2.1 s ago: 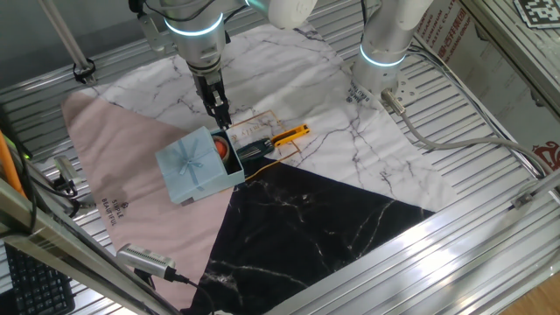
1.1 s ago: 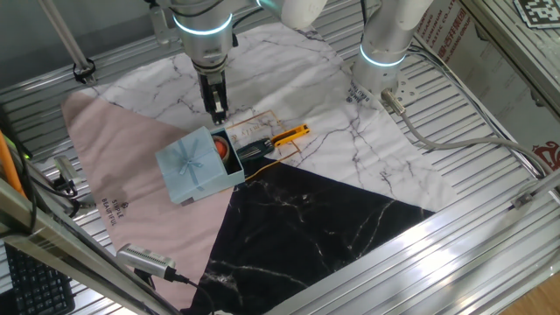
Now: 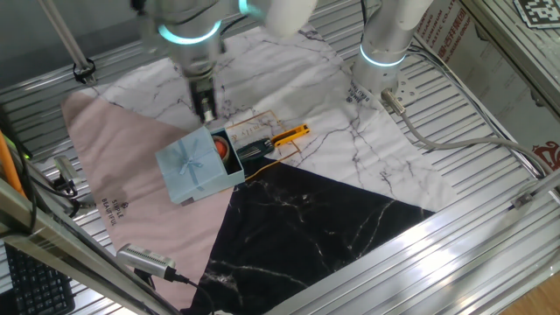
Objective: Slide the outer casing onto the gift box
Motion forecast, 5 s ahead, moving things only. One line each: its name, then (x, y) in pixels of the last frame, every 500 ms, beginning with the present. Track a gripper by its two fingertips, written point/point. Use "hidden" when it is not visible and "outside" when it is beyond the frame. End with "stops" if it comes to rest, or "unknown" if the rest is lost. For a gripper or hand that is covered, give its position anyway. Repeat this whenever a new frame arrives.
gripper: (203, 125)/(203, 125) (189, 136)/(189, 136) (187, 137)/(187, 137) (185, 139)/(185, 139) (184, 142)/(184, 142) (180, 149)/(180, 149) (169, 156)/(169, 156) (163, 161)/(163, 161) stops

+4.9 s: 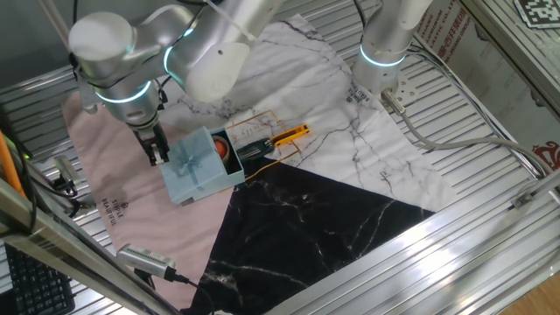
gripper: (163, 160)/(163, 160) (164, 159)/(164, 159) (163, 160)/(163, 160) (162, 161)/(162, 161) (160, 165)/(160, 165) (151, 172)/(151, 172) (145, 178)/(145, 178) (143, 180)/(143, 180) (141, 182)/(141, 182) (145, 187)/(145, 187) (146, 187)/(146, 187)

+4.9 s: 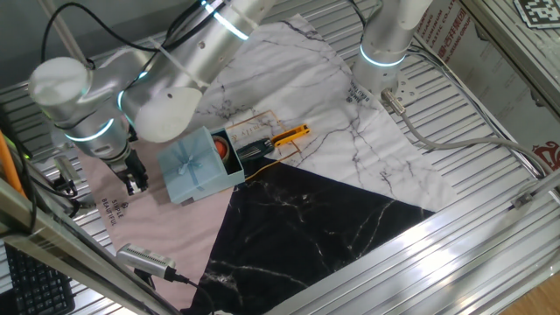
gripper: (146, 187)/(146, 187) (149, 186)/(149, 186) (151, 187)/(151, 187) (152, 187)/(152, 187) (154, 186)/(154, 186) (153, 187)/(153, 187) (154, 187)/(154, 187) (156, 187)/(156, 187) (162, 185)/(162, 185) (165, 184)/(165, 184) (168, 182)/(168, 182)

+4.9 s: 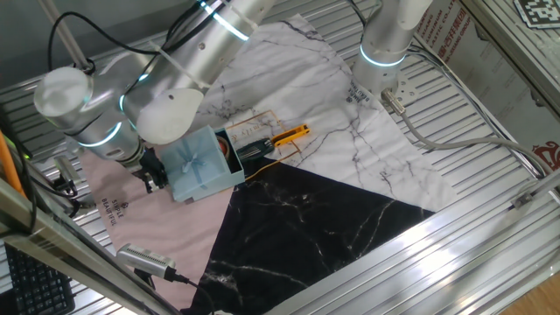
light blue box casing with ribbon bow: (197, 164) (201, 162) (205, 161) stops
gripper: (166, 183)/(166, 183) (170, 180)/(170, 180) (174, 177)/(174, 177) (178, 177)/(178, 177) (179, 177)/(179, 177) (169, 182)/(169, 182) (175, 171)/(175, 171) (183, 159)/(183, 159) (188, 153)/(188, 153) (194, 147)/(194, 147) (194, 147)/(194, 147)

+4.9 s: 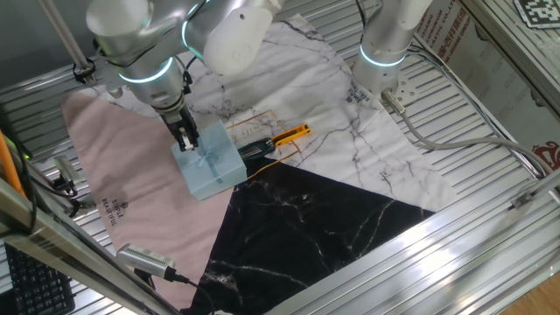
gripper: (194, 147)/(194, 147) (193, 148)/(193, 148) (193, 148)/(193, 148) (193, 148)/(193, 148) (193, 148)/(193, 148) (193, 148)/(193, 148) (194, 146)/(194, 146) (204, 143)/(204, 143) (209, 144)/(209, 144) (215, 145)/(215, 145) (220, 142)/(220, 142)

